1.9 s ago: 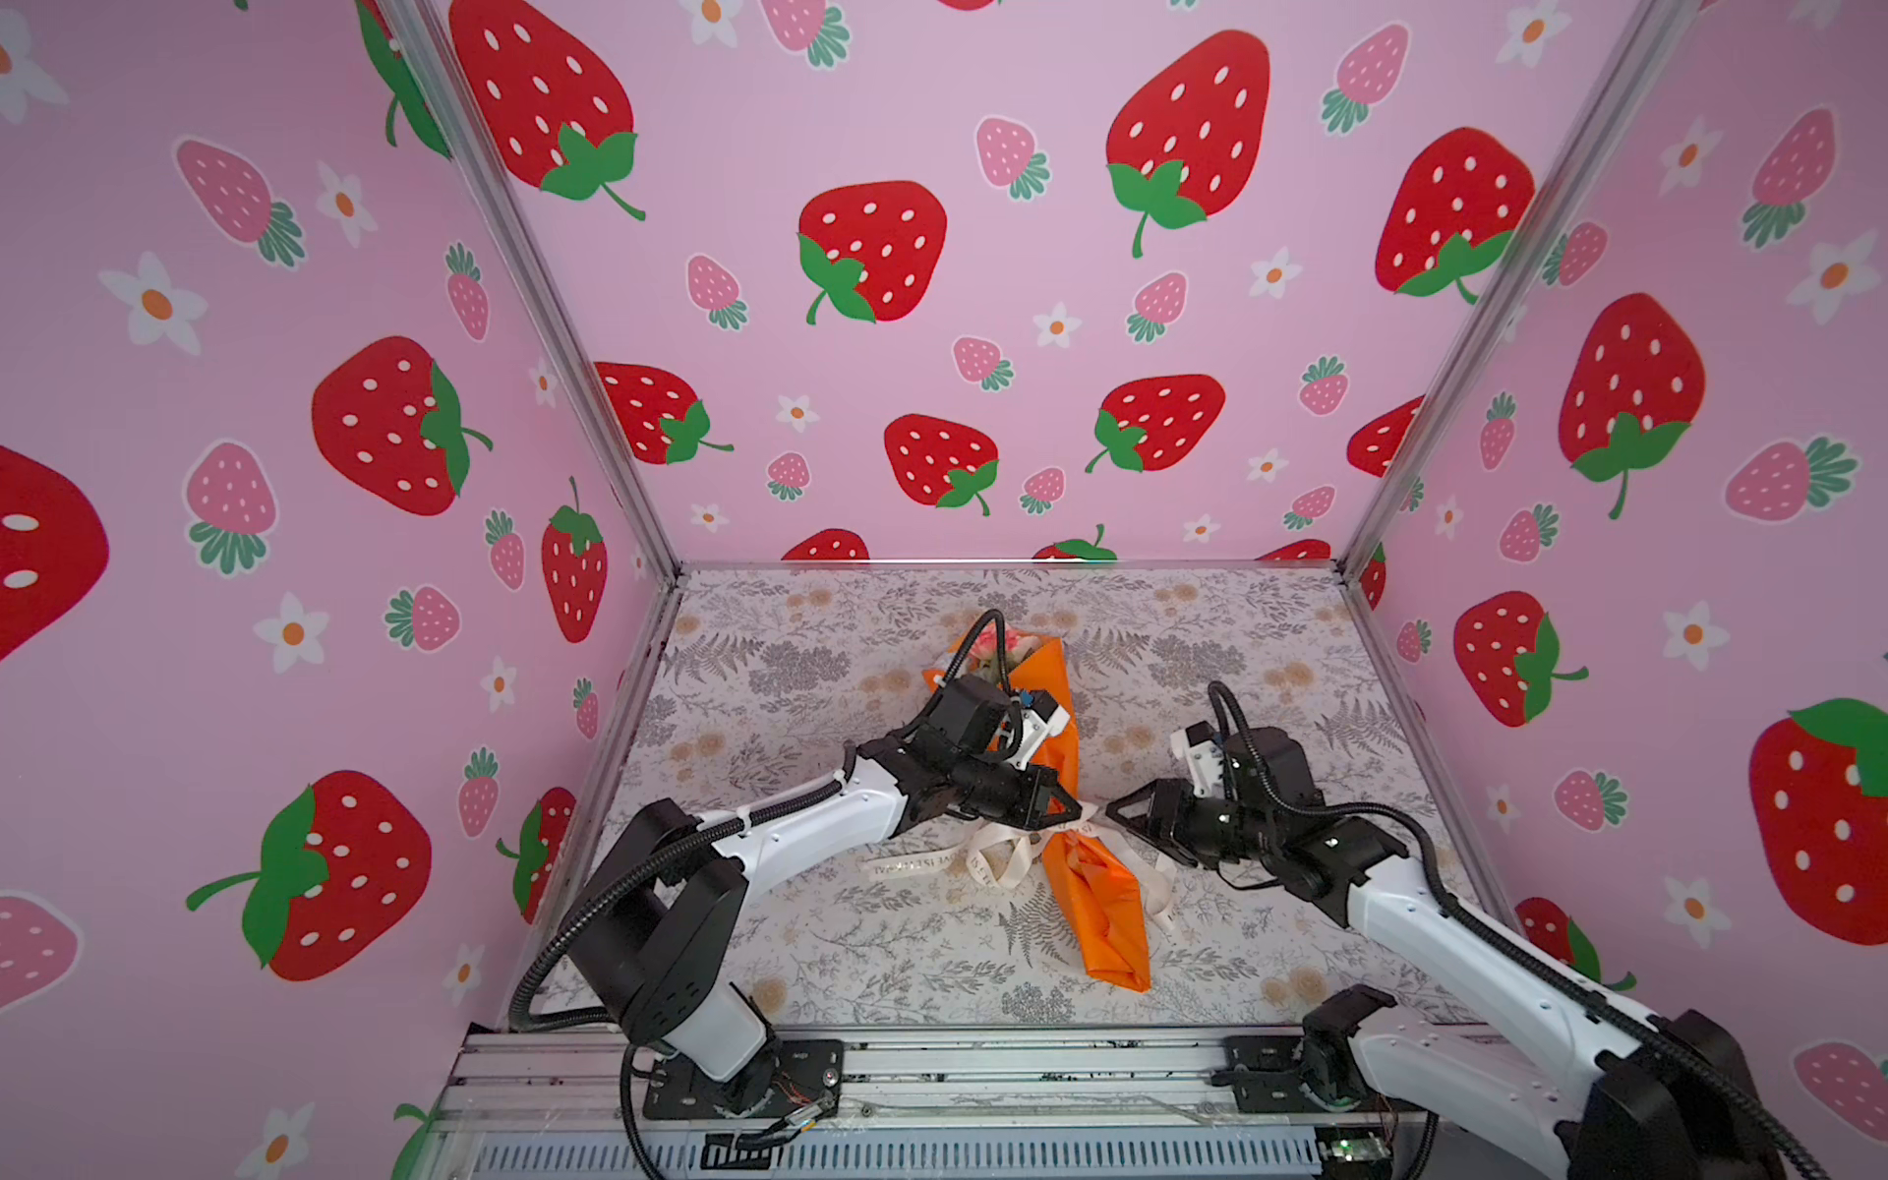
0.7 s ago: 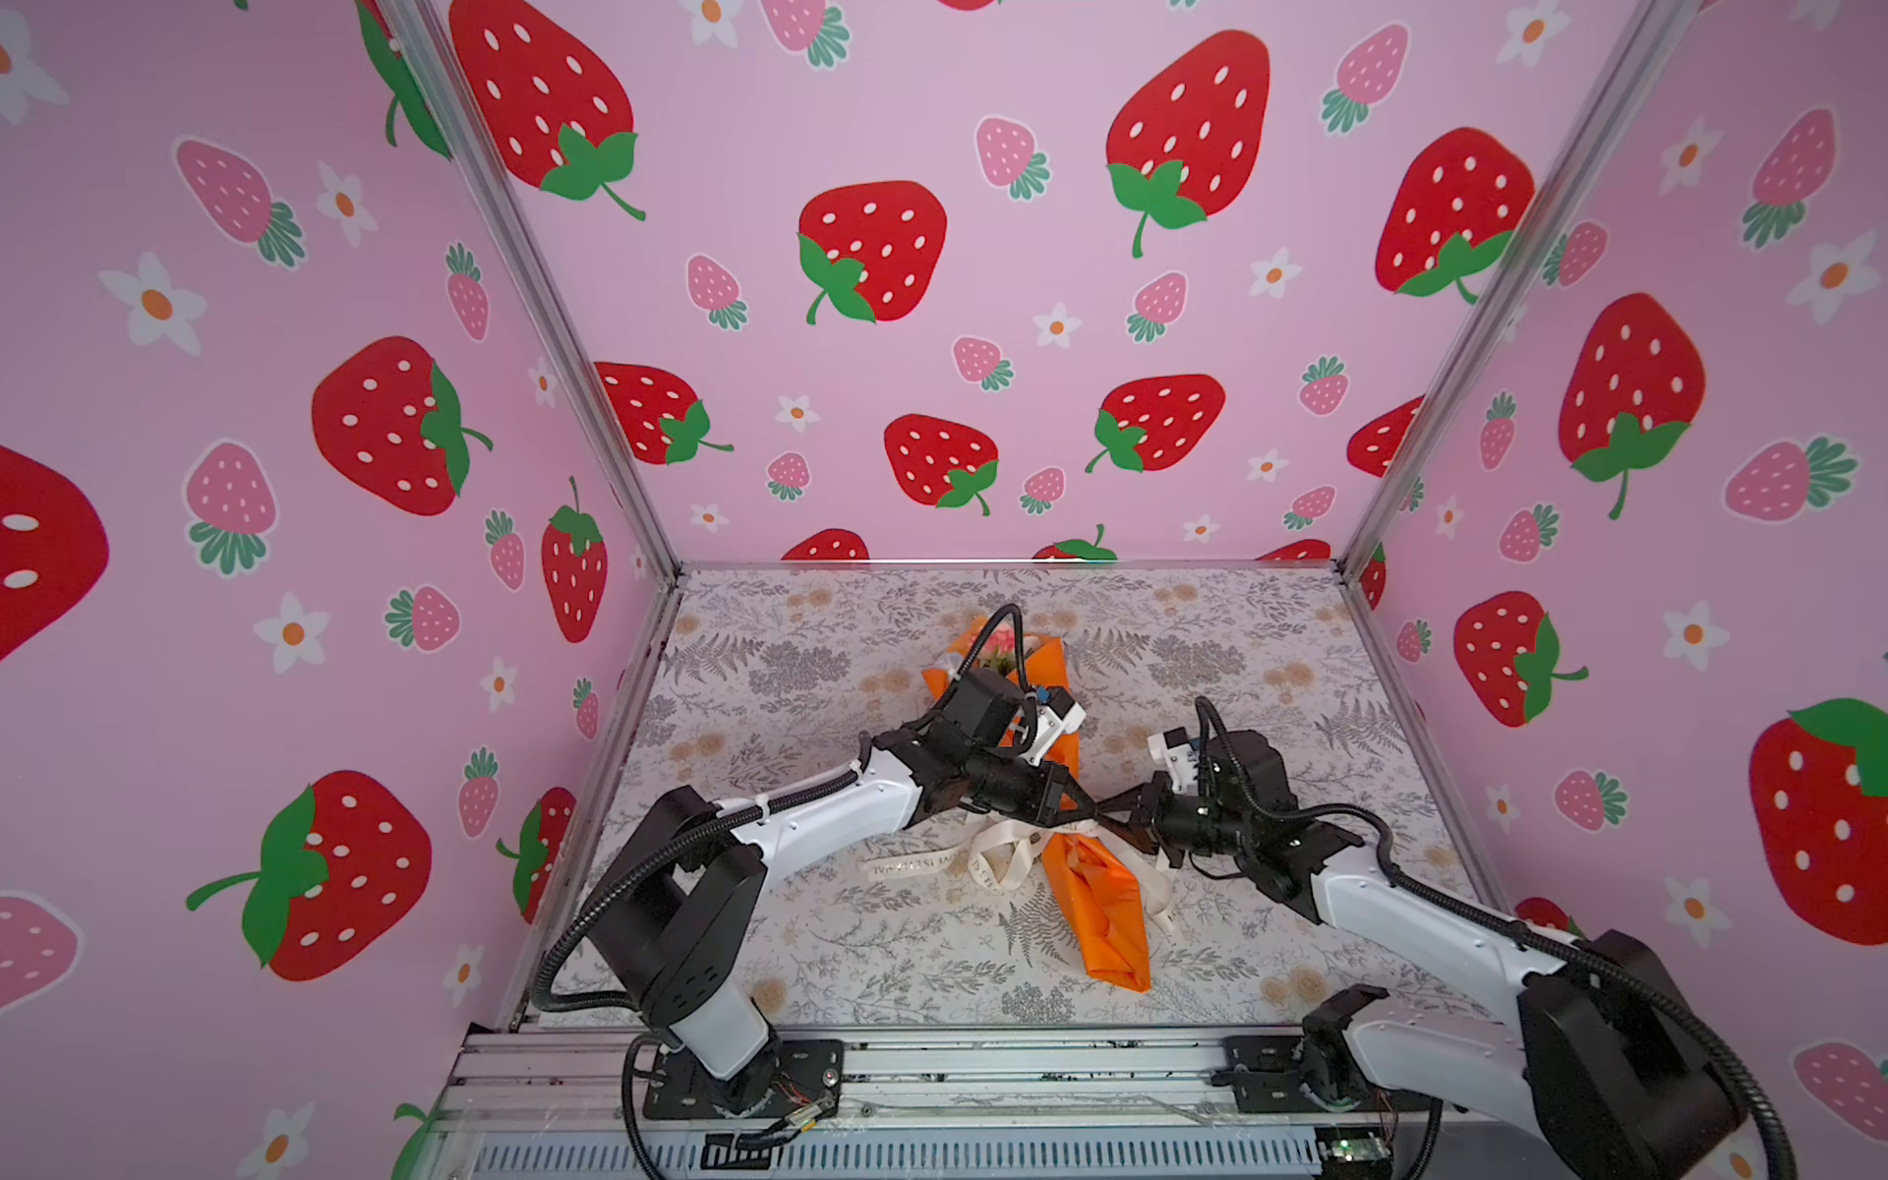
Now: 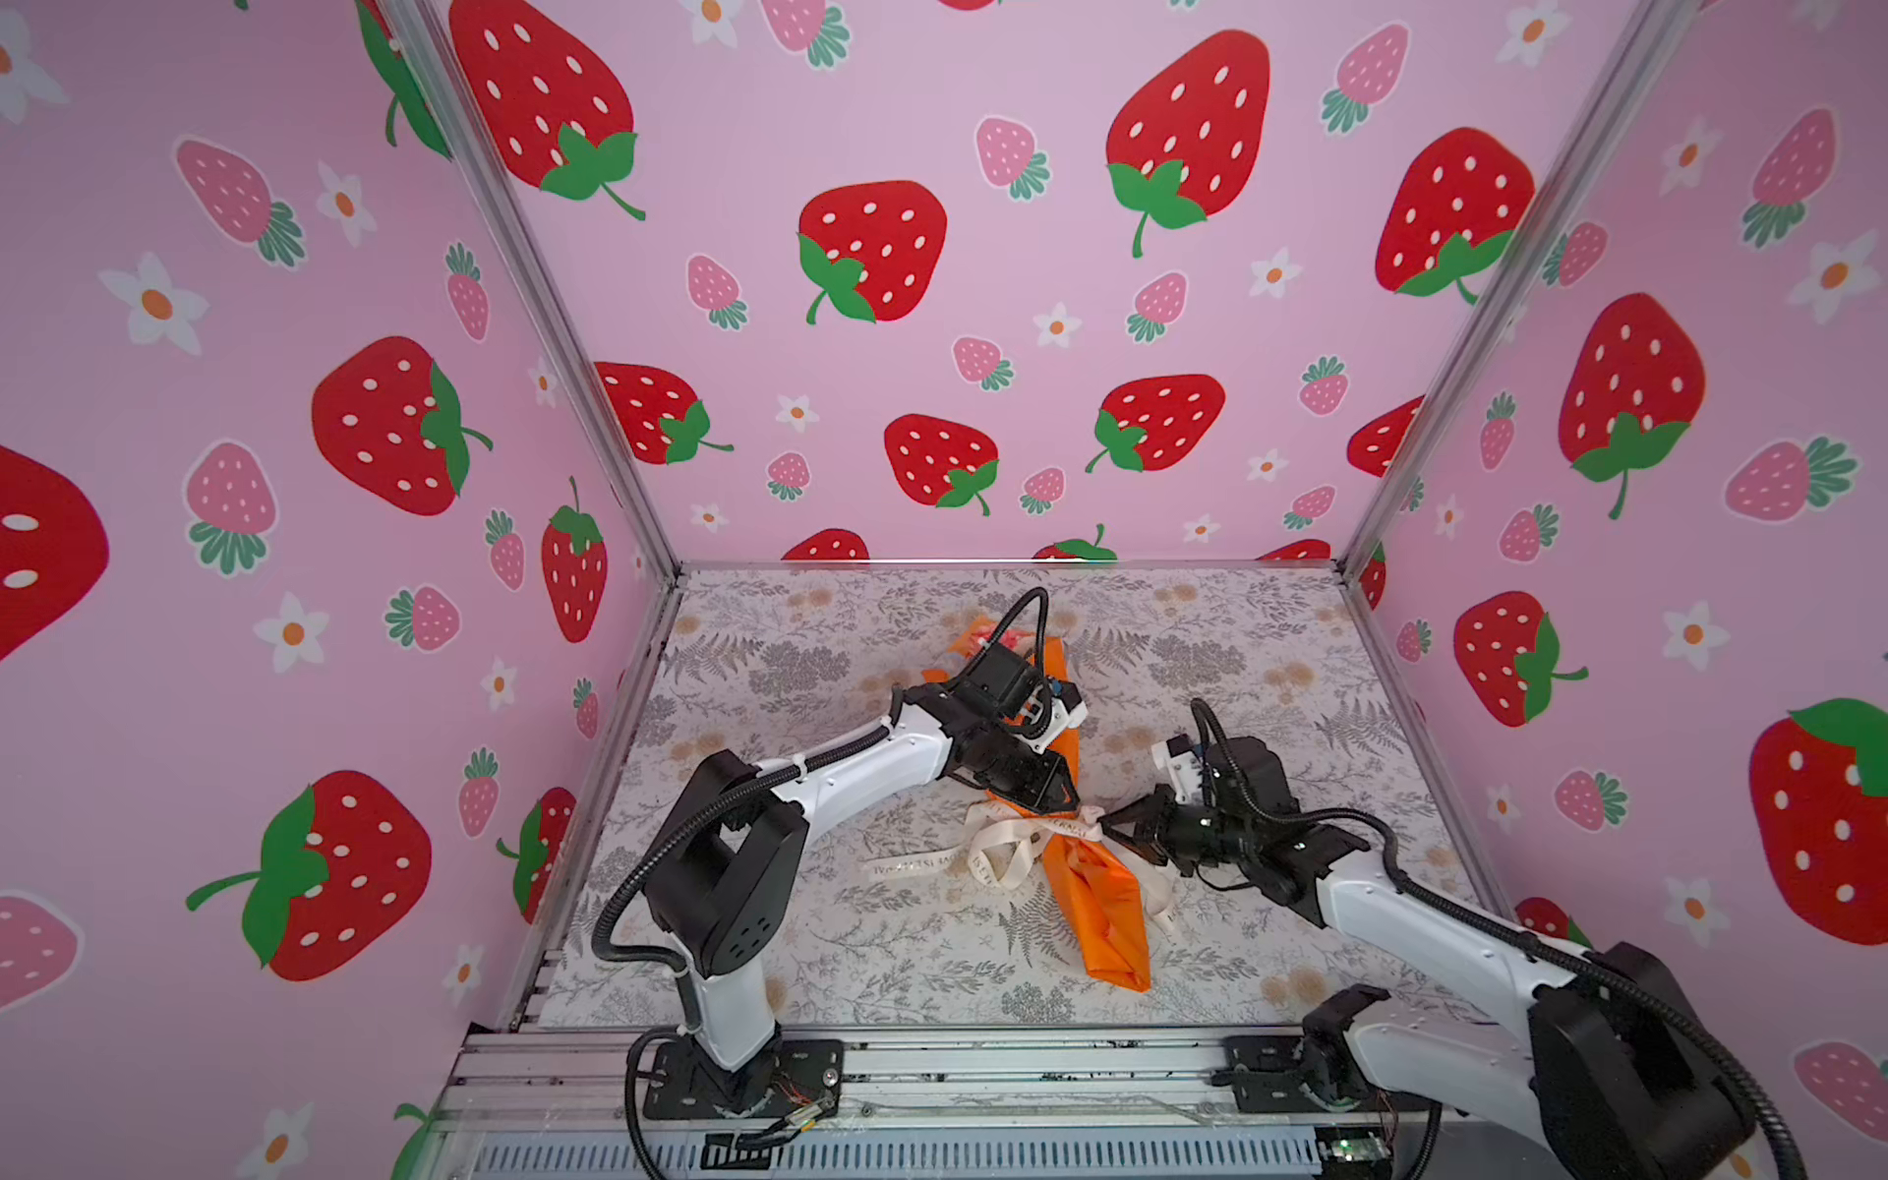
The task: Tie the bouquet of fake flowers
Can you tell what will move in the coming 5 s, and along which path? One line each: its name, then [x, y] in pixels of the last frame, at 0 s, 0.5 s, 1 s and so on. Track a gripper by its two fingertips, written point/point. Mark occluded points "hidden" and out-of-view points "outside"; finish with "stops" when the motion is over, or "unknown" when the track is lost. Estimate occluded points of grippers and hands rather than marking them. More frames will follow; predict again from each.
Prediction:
left gripper: [1068, 814]/[1080, 805] [1077, 831]/[1090, 822] [1076, 841]/[1091, 832] [1071, 841]/[1086, 832] [1060, 824]/[1073, 815] [1053, 797]/[1061, 788] [1062, 775]/[1071, 766] [1061, 772]/[1069, 763] stops
right gripper: [1097, 817]/[1103, 826] [1099, 815]/[1105, 824] [1098, 811]/[1104, 820] [1102, 812]/[1108, 821] [1109, 812]/[1114, 821] [1104, 799]/[1110, 808] [1096, 775]/[1103, 786] [1078, 794]/[1093, 814] [1009, 857]/[1023, 880] stops

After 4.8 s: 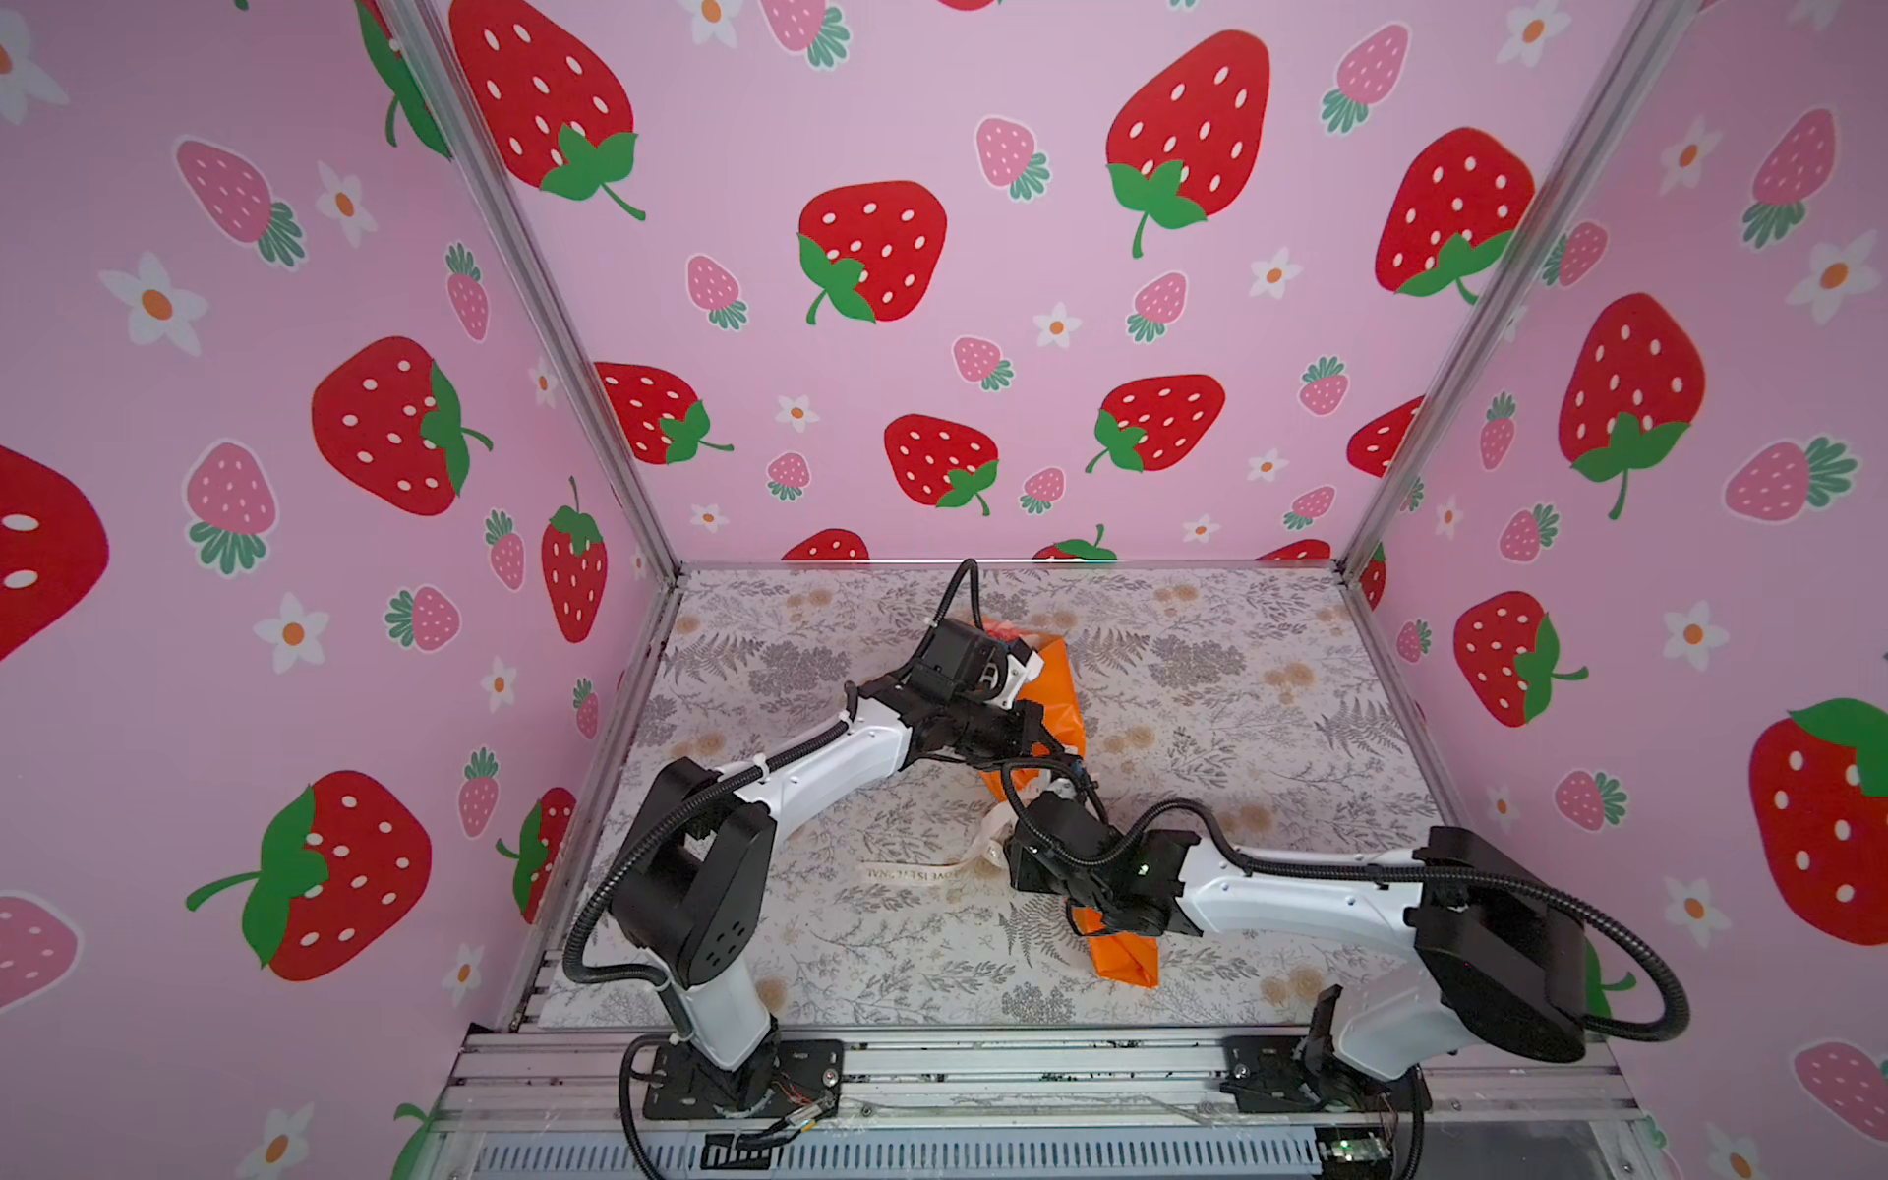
cream ribbon: [1024, 829] [1025, 827] [1036, 819] [1052, 813] stops
left gripper: [1053, 761]/[1062, 752] [1053, 763]/[1061, 755] [1048, 774]/[1056, 765] [1037, 777]/[1044, 768] [1032, 779]/[1038, 770] [1026, 779]/[1032, 770] [1023, 776]/[1029, 767] [1013, 776]/[1019, 767] [989, 801]/[995, 790] [987, 814]/[994, 799] [988, 823]/[997, 805]
right gripper: [1006, 853]/[1015, 876] [1020, 844]/[1026, 861] [1073, 798]/[1079, 813] [1111, 808]/[1117, 825] [1086, 801]/[1101, 824] [1051, 823]/[1065, 841] [1058, 822]/[1069, 837] [1085, 810]/[1094, 825] [1114, 801]/[1120, 815] stops

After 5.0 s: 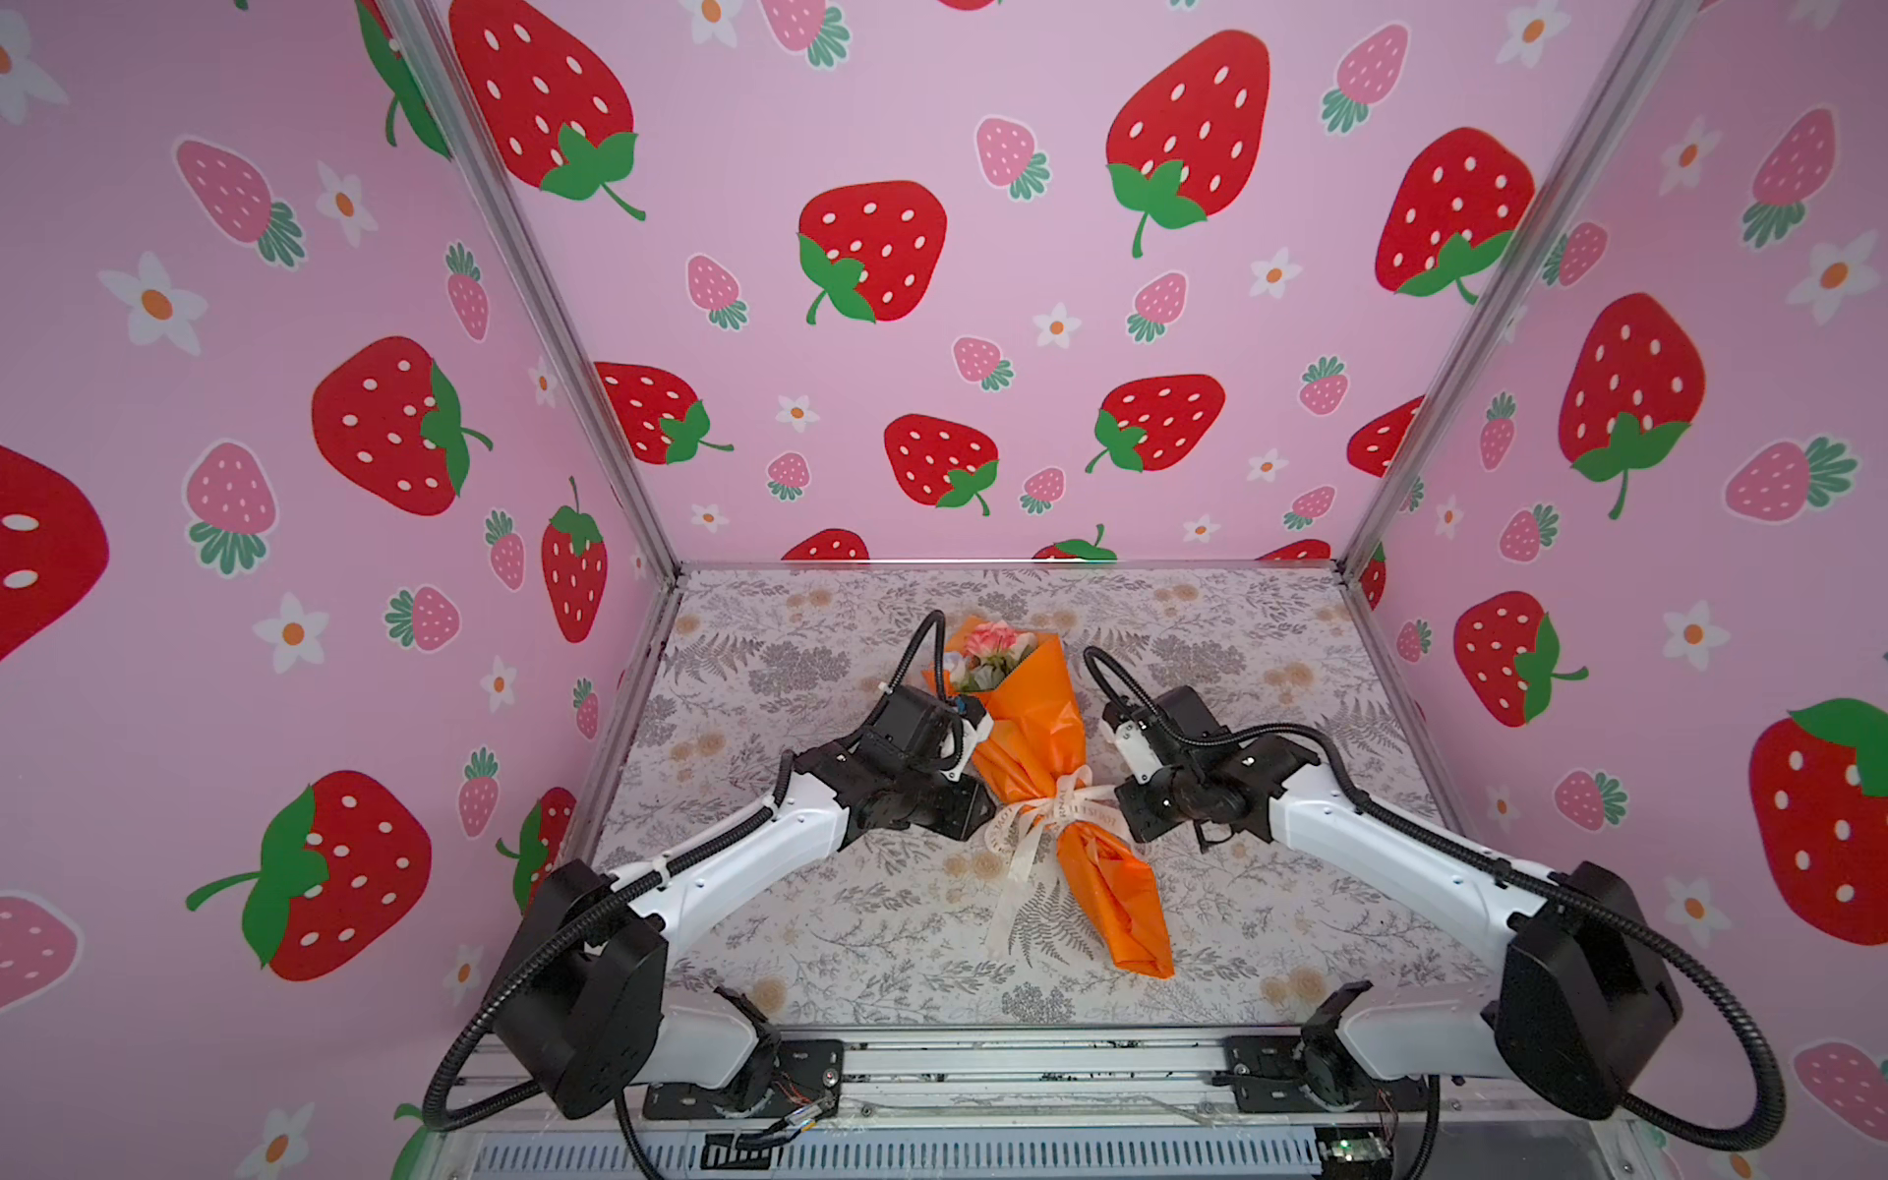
left gripper: [988, 823]/[997, 805] [1006, 832]/[1018, 813] [1024, 841]/[1038, 821] [1039, 847]/[1052, 828] [1040, 843]/[1051, 825] [1030, 845]/[1042, 830] [1014, 850]/[1025, 835] [983, 849]/[992, 834] [957, 843]/[965, 829] [934, 827]/[939, 814] [914, 804]/[919, 794]
right gripper: [1118, 799]/[1124, 814] [1118, 799]/[1124, 814] [1118, 799]/[1124, 814] [1118, 799]/[1124, 814] [1118, 799]/[1124, 814] [1123, 798]/[1129, 812] [1129, 792]/[1135, 807] [1130, 795]/[1136, 810] [1144, 789]/[1149, 804] [1155, 783]/[1159, 796] [1164, 776]/[1167, 788]

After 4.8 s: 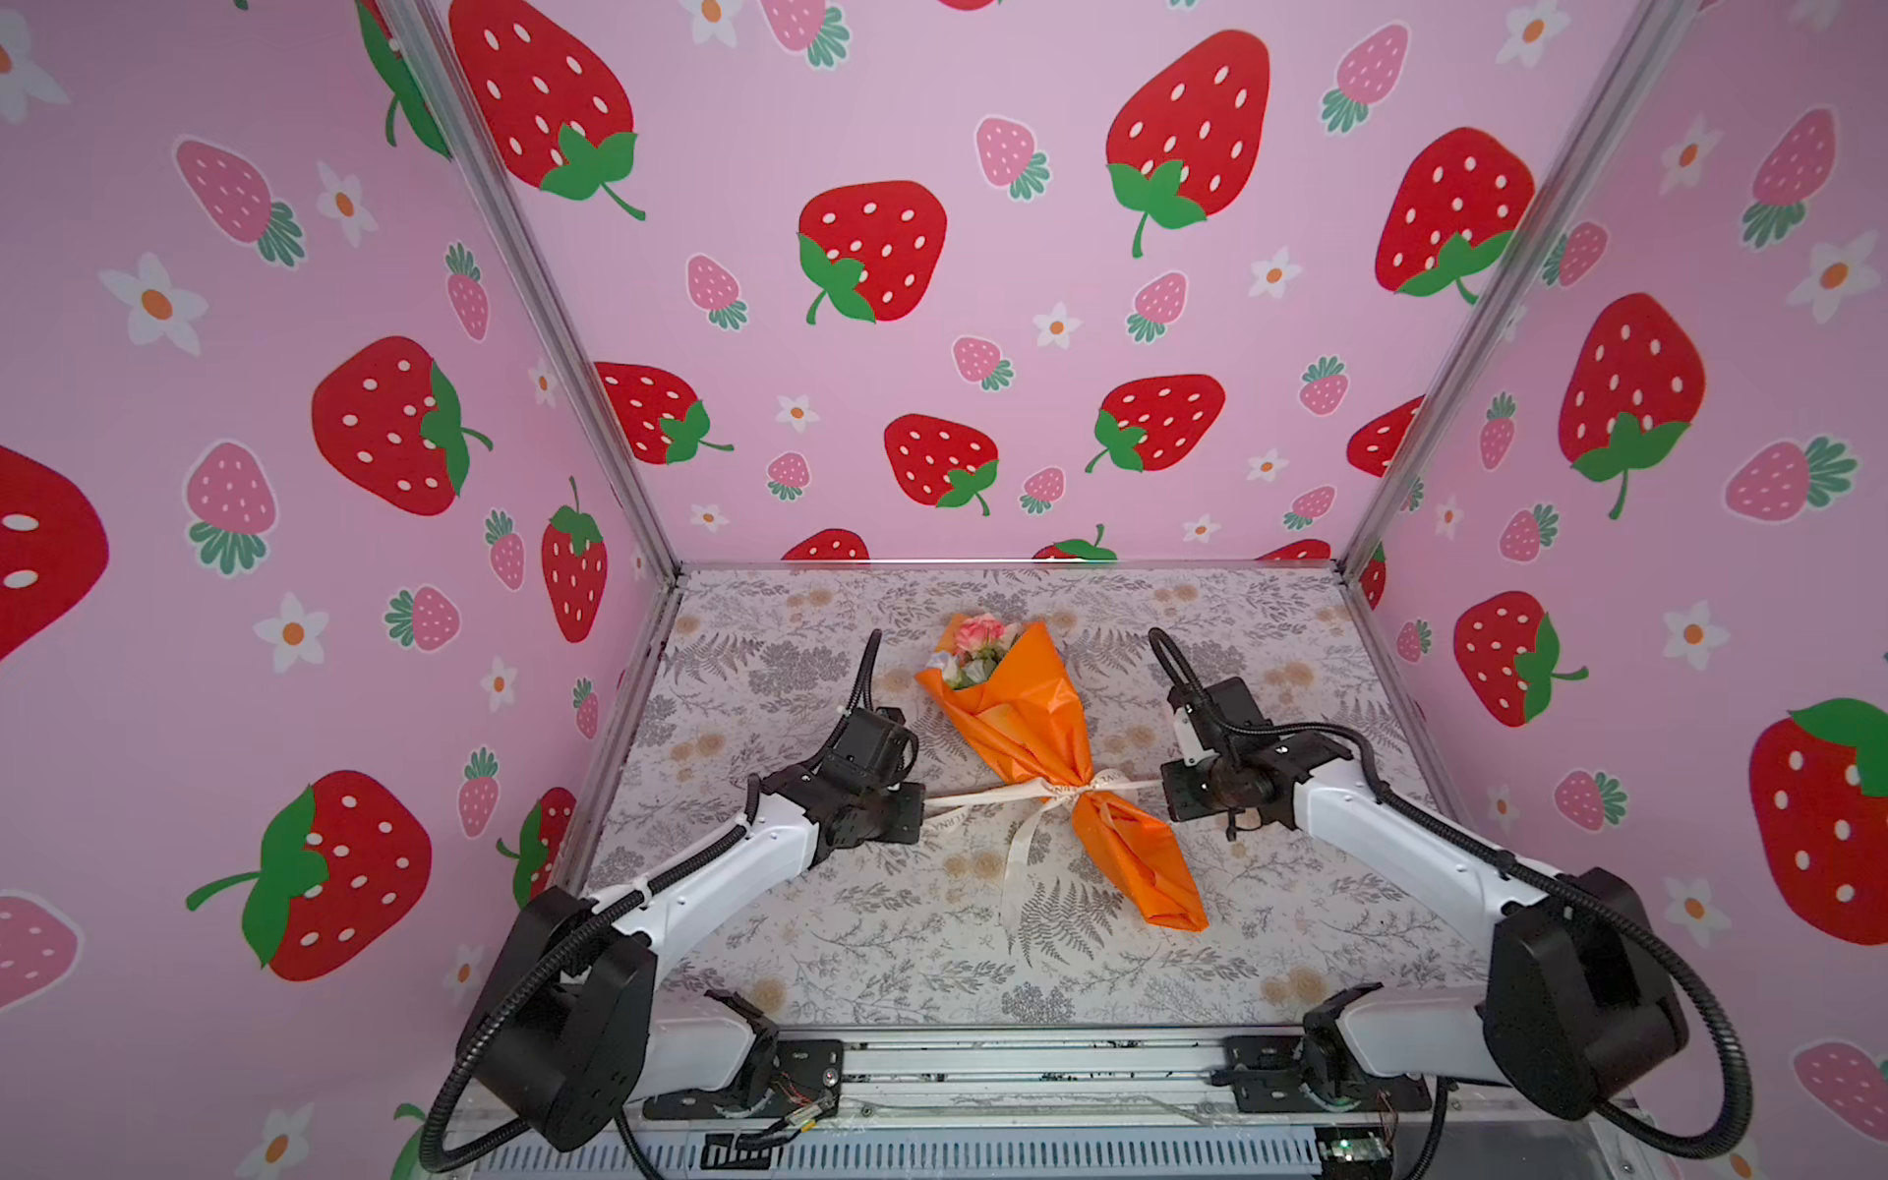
orange-wrapped flower bouquet: [1053, 761] [1048, 749] [1041, 752] [1030, 763] [1024, 770] [1024, 770] [1027, 770] [1034, 763] [1045, 740] [1050, 723] [1050, 723]
cream ribbon: [1047, 802] [1040, 788] [1033, 788] [1018, 797] [1010, 804] [1015, 808] [1025, 813] [1035, 806] [1038, 779] [1037, 756] [1032, 751]
left gripper: [920, 817]/[923, 805] [906, 785]/[911, 776] [891, 779]/[897, 770] [884, 773]/[889, 757] [879, 785]/[884, 760] [872, 810]/[876, 774] [941, 814]/[947, 786] [1025, 803]/[1031, 788] [1034, 769]/[1040, 756] [1021, 752]/[1027, 732] [955, 769]/[956, 733]
right gripper: [1162, 779]/[1165, 791] [1167, 771]/[1170, 783] [1165, 779]/[1168, 791] [1125, 799]/[1137, 818] [1110, 795]/[1129, 818] [1119, 770]/[1140, 794] [1090, 779]/[1105, 798] [1068, 790]/[1077, 806] [1069, 782]/[1079, 799] [1086, 745]/[1100, 769] [1179, 717]/[1182, 755]

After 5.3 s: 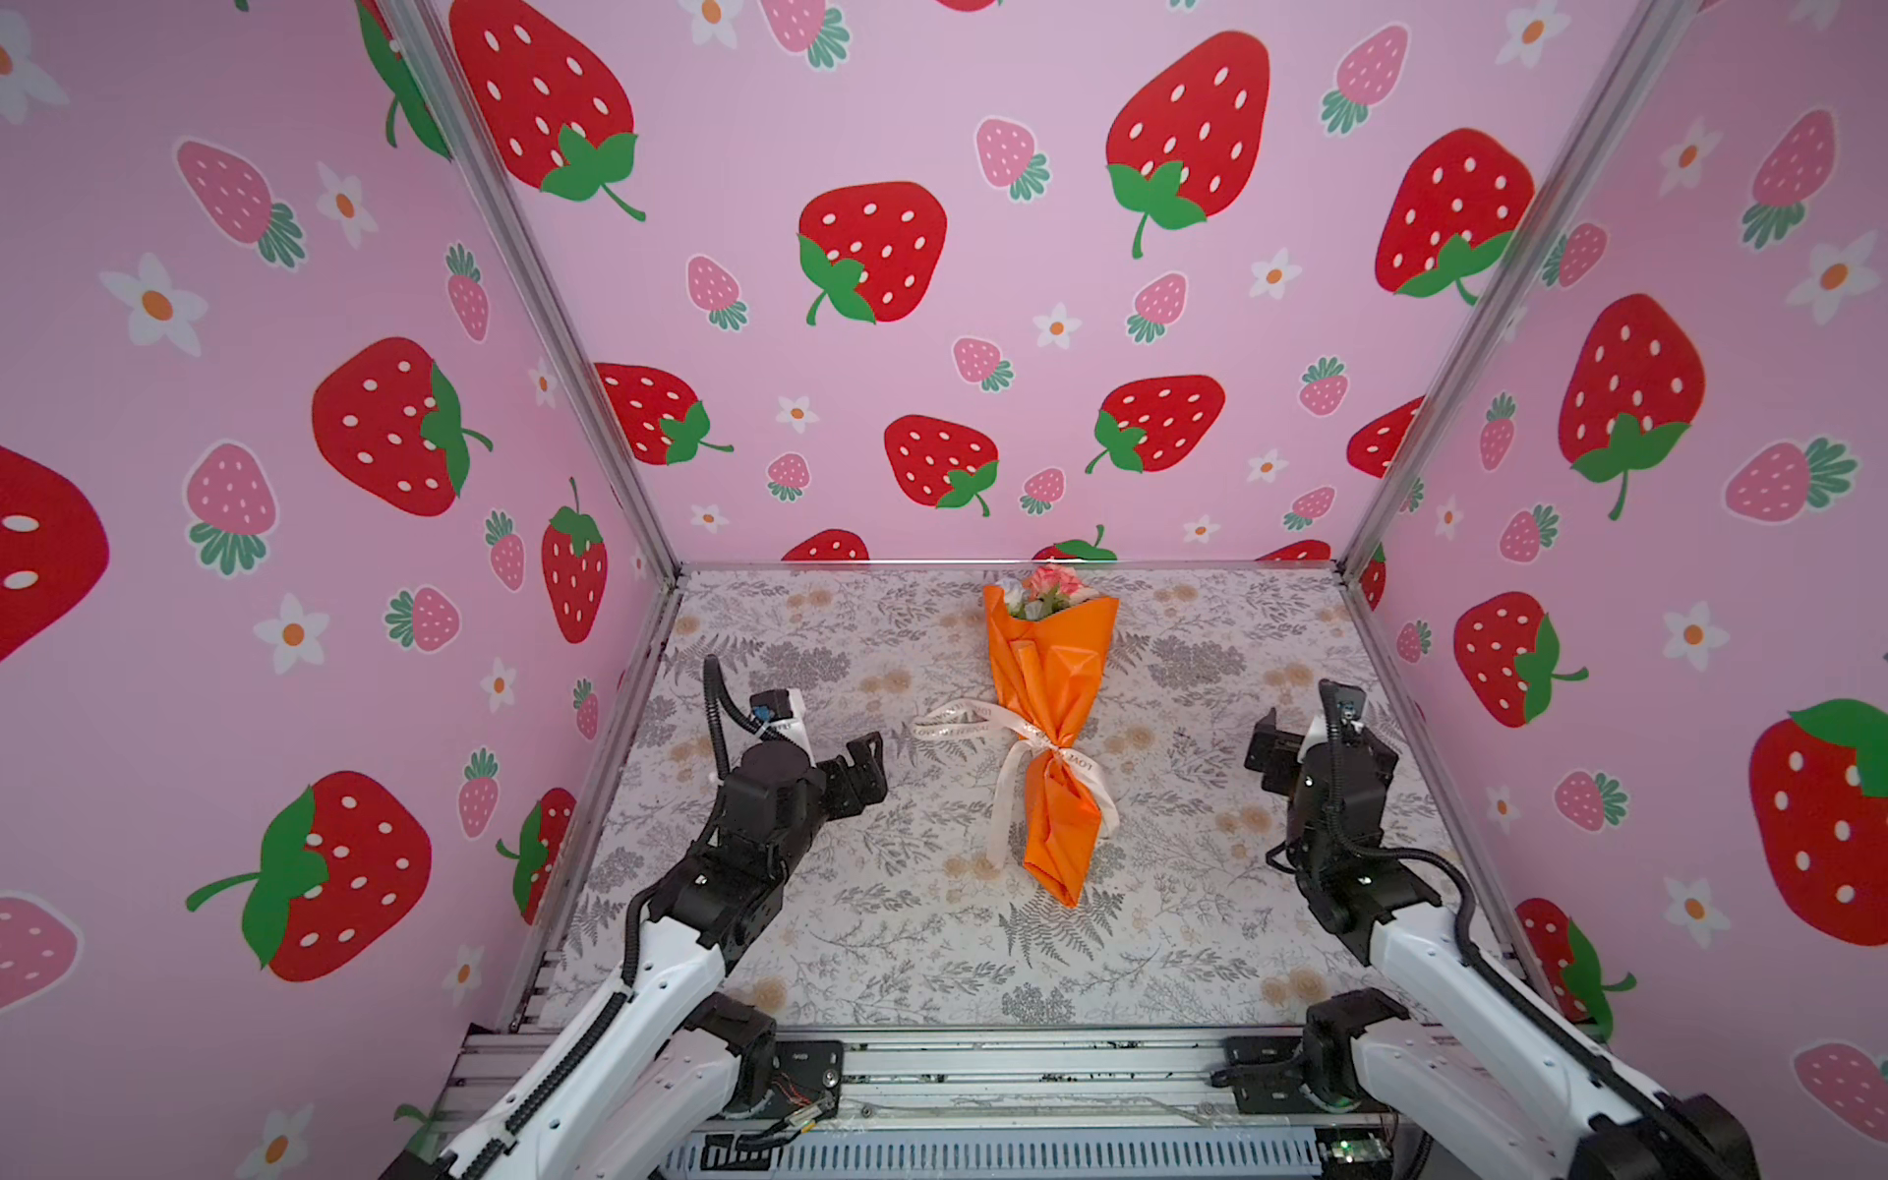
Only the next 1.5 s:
left gripper: [882, 791]/[876, 740] [847, 814]/[832, 761] [829, 814]/[824, 764] [842, 800]/[842, 755]

